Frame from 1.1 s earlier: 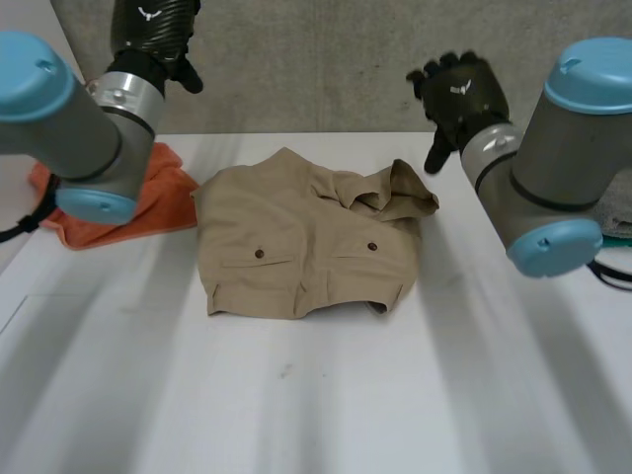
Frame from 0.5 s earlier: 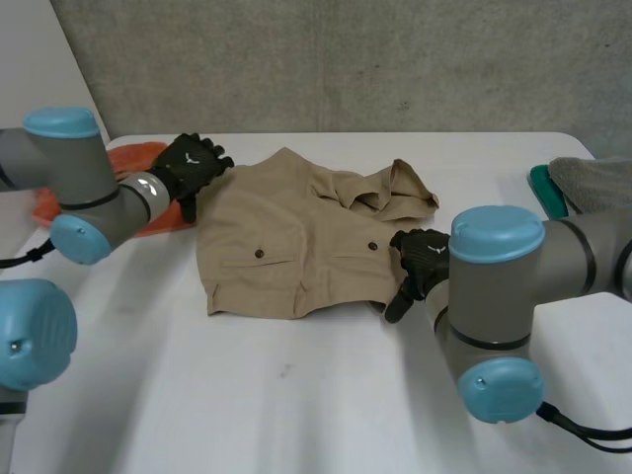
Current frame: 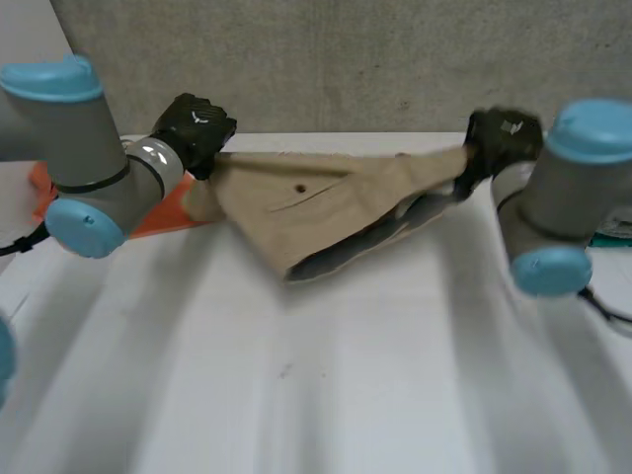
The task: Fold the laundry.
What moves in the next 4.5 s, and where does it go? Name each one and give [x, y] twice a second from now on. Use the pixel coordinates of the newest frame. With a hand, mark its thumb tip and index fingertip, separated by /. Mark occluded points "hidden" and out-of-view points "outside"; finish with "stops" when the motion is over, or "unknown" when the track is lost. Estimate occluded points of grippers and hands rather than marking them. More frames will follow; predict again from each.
khaki shorts: [311, 200] [374, 234] [373, 239] [374, 234] [366, 235] [342, 256] [317, 277] [314, 276] [316, 270] [317, 266]
left robot hand: [204, 176]/[230, 137] [262, 263]/[287, 201] [233, 273]/[259, 204] [241, 266]/[261, 227] [230, 223]/[249, 179] [210, 192]/[227, 128] [191, 160]/[206, 77] [196, 220]/[214, 150] [208, 301]/[229, 254] [215, 351]/[238, 316]
right robot hand: [459, 194]/[466, 154] [478, 180]/[468, 129] [475, 280]/[457, 201] [429, 314]/[411, 257] [440, 269]/[424, 224] [447, 246]/[427, 186] [453, 223]/[430, 147] [453, 255]/[430, 193] [452, 301]/[429, 259] [451, 329]/[429, 299]

